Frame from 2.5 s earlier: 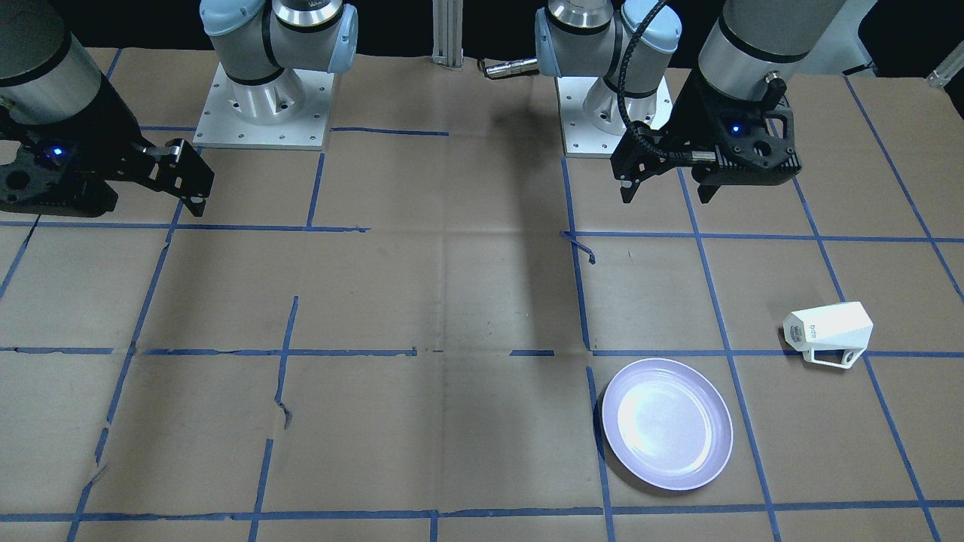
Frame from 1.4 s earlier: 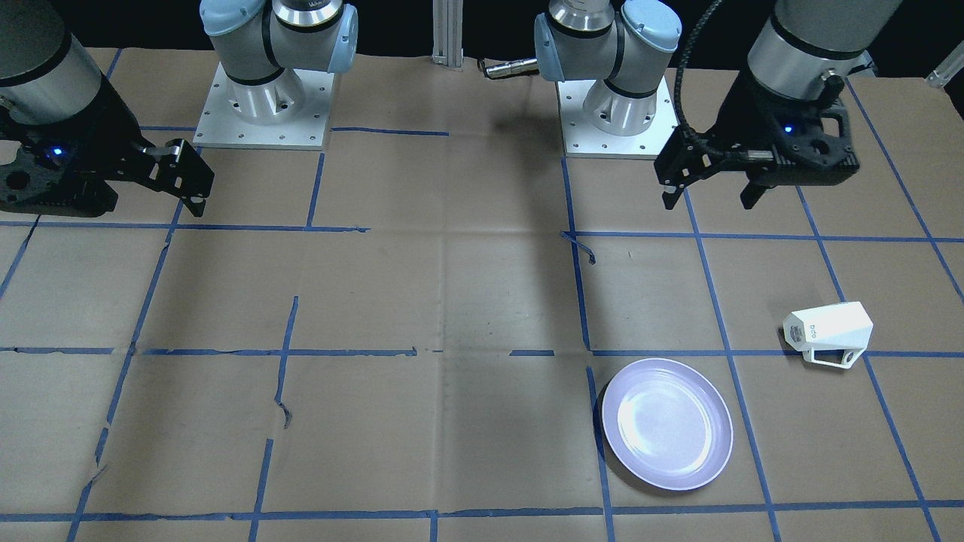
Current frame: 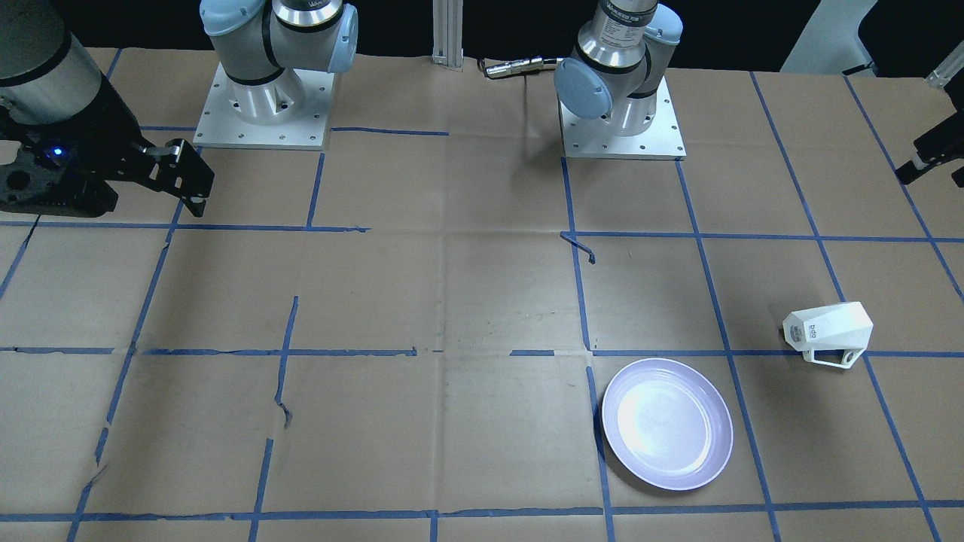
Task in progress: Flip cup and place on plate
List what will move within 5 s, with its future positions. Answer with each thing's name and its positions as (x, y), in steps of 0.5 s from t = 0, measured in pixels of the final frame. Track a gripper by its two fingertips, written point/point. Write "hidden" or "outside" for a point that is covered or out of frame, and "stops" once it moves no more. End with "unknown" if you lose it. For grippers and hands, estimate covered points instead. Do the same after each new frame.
white faceted cup with handle: (828, 330) (828, 330) (828, 330) (828, 330) (828, 330) (828, 330) (838, 324) (849, 319) (845, 331) (828, 359) (779, 398)
robot's left gripper: (951, 184)/(901, 181) (951, 235)/(916, 224) (929, 287)/(910, 273) (895, 312)/(885, 296) (871, 321)/(868, 302) (852, 333)/(851, 314) (845, 326)/(845, 321) (862, 311)/(862, 309) (869, 312)/(869, 310) (832, 346)/(829, 345) (761, 388)/(758, 387)

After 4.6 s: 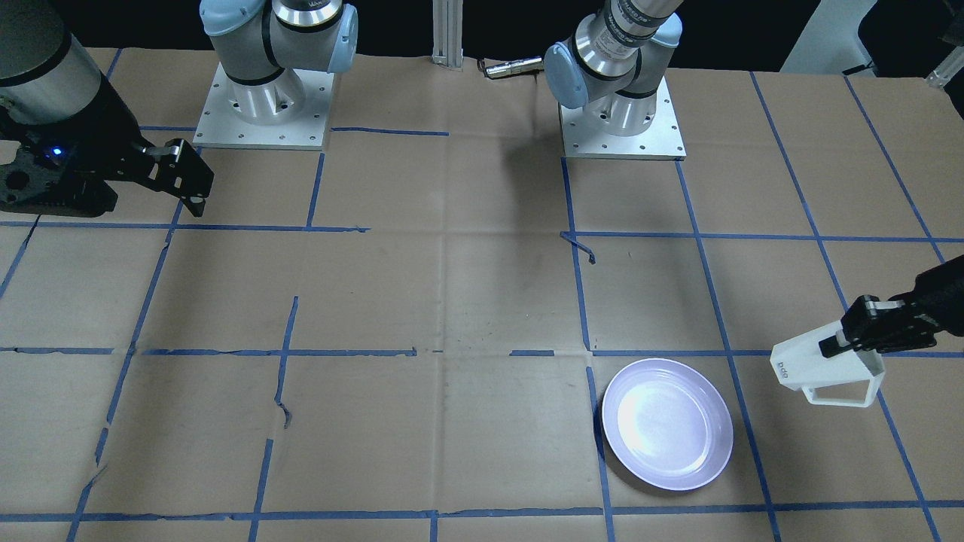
white faceted cup with handle: (825, 363) (774, 399) (735, 403) (697, 407) (669, 409) stops
robot's left gripper: (822, 353)/(820, 351) (753, 394)/(749, 392) (700, 416)/(696, 415) (671, 419)/(667, 417) (654, 403)/(650, 401) (659, 401)/(647, 396) (689, 381)/(639, 362) (696, 306)/(627, 291) (688, 223)/(616, 212) (685, 209)/(612, 199) (685, 213)/(613, 202)

